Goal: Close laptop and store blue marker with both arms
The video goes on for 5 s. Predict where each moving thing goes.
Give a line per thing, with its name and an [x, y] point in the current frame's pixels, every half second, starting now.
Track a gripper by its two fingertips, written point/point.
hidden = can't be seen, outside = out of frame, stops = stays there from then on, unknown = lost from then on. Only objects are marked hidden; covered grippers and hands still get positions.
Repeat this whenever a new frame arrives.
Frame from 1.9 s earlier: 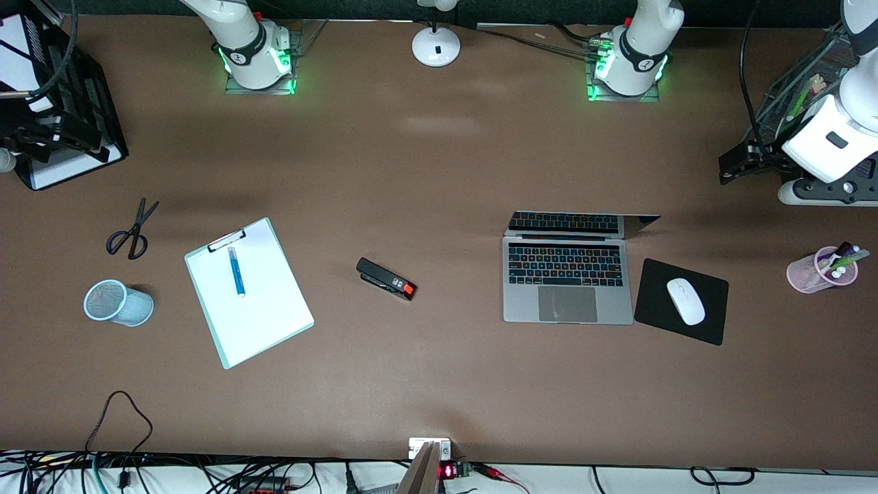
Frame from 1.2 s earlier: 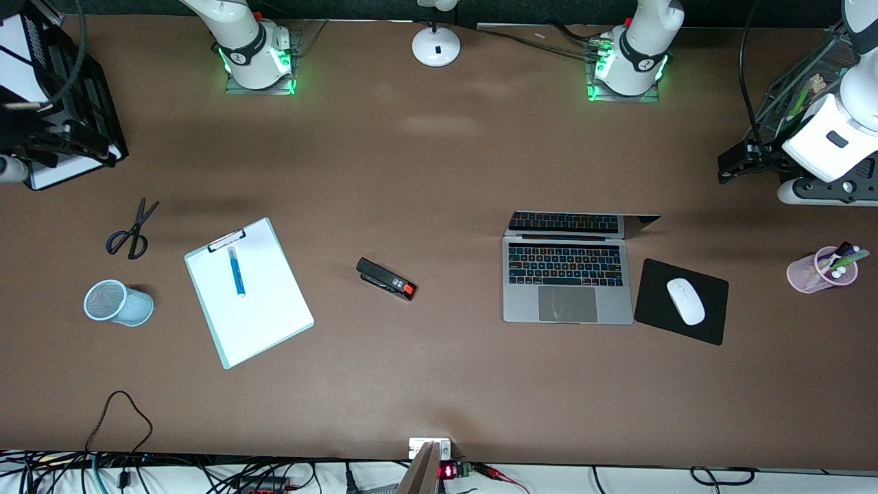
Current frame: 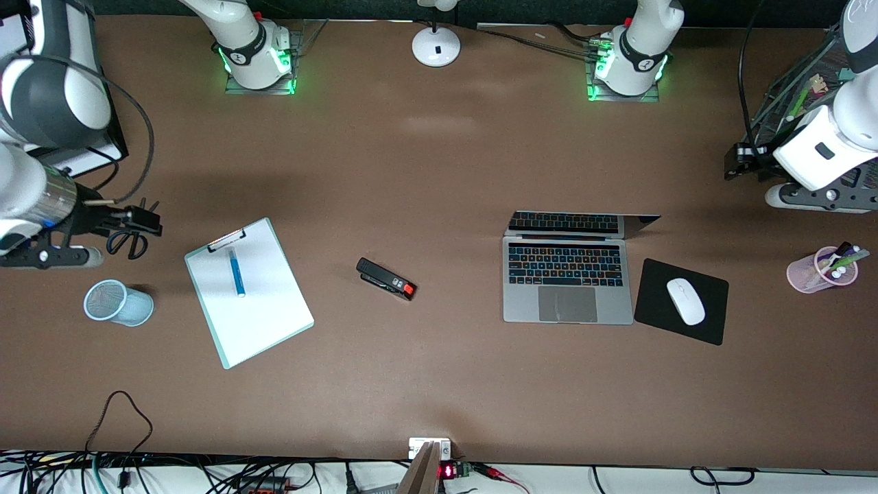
robot's left gripper: [727, 173]/[762, 175] [732, 168]/[733, 168] [652, 171]/[652, 171] [598, 193]/[598, 193] [588, 195]/[588, 195] [585, 198]/[586, 198] [585, 214]/[585, 214] [583, 240]/[584, 240] [583, 265]/[584, 265] [586, 288]/[587, 288] [585, 298]/[586, 298]
robot's right gripper: [110, 233]/[158, 232] [138, 261]/[182, 259] [175, 286]/[216, 283] [201, 296]/[238, 293] [217, 298]/[254, 292] [217, 301]/[253, 288] [220, 299]/[255, 286] [224, 299]/[254, 287] [231, 297]/[249, 290] stops

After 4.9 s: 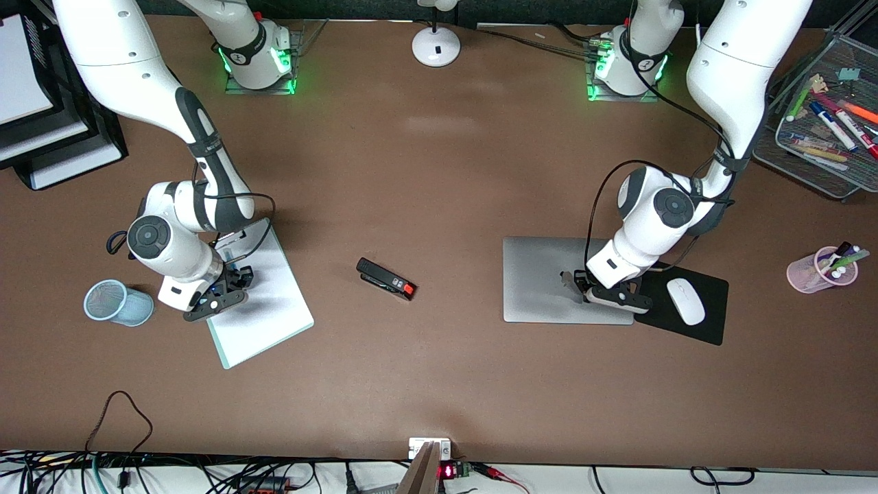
blue marker: [236, 272] [231, 270] [194, 268] [158, 265] [137, 276] [118, 288] [112, 295] [117, 297] [117, 290] [118, 284] [117, 278]
robot's left gripper: [585, 297]/[586, 297] [586, 301]/[587, 301] [595, 287]/[603, 289] [592, 269]/[627, 277] [604, 249]/[647, 258] [624, 219]/[671, 228] [644, 186]/[695, 194] [668, 160]/[722, 170] [747, 156]/[800, 169] [770, 154]/[828, 163] [748, 162]/[805, 173]
robot's right gripper: [237, 295]/[244, 292] [235, 293]/[241, 291] [225, 290]/[232, 287] [192, 286]/[201, 282] [129, 293]/[138, 288] [116, 305]/[125, 299] [121, 310]/[129, 303] [134, 308]/[141, 301] [130, 298]/[136, 290] [130, 290]/[135, 282] [136, 289]/[141, 281]

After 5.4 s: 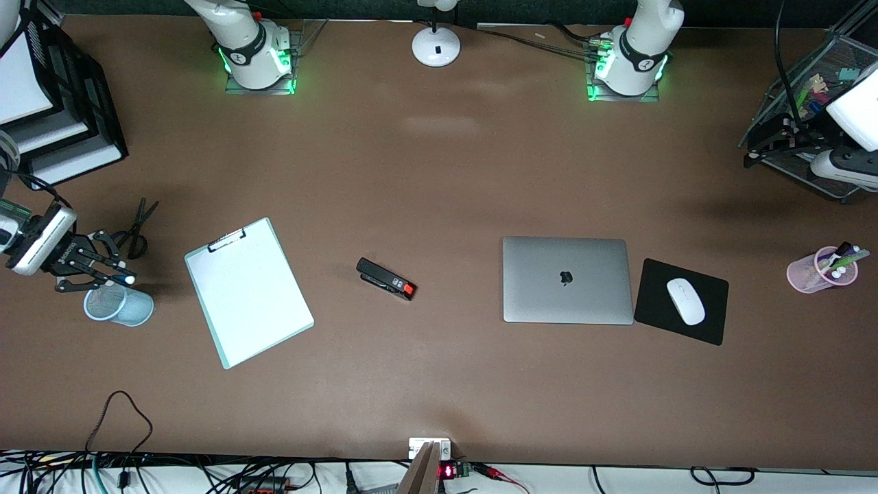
blue marker: [114, 274] [114, 275] [118, 277] [113, 279] [112, 279] [109, 275] [105, 276] [103, 291] [102, 310] stops
robot's right gripper: [131, 285]/[136, 278] [130, 285]/[135, 278] [137, 286]/[141, 278] [131, 289]/[135, 281] [133, 290]/[137, 283] [128, 284]/[132, 277] [128, 284]/[132, 276] [112, 297]/[125, 275] [101, 304]/[124, 264] [117, 295]/[138, 256] [118, 269]/[156, 245]

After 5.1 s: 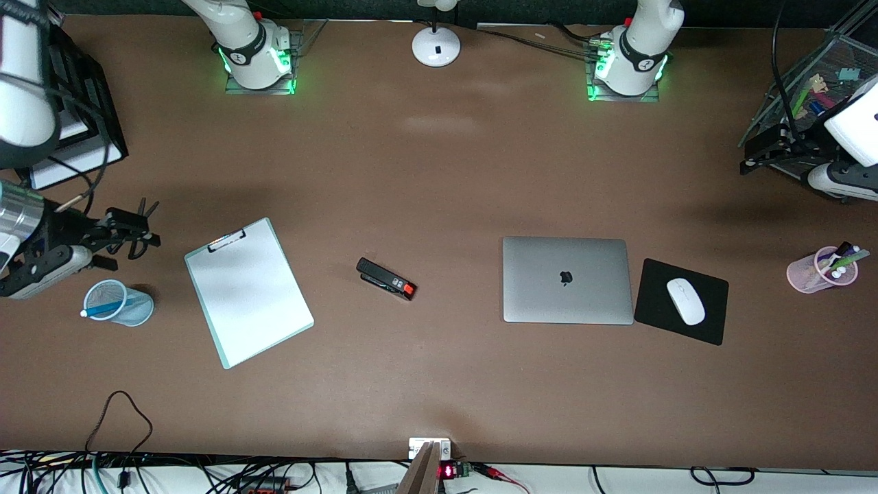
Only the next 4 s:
robot's right gripper: [120, 264]/[159, 242] [101, 213]/[146, 206] [53, 180]/[106, 177] [49, 167]/[103, 167] [48, 152]/[101, 151] stops

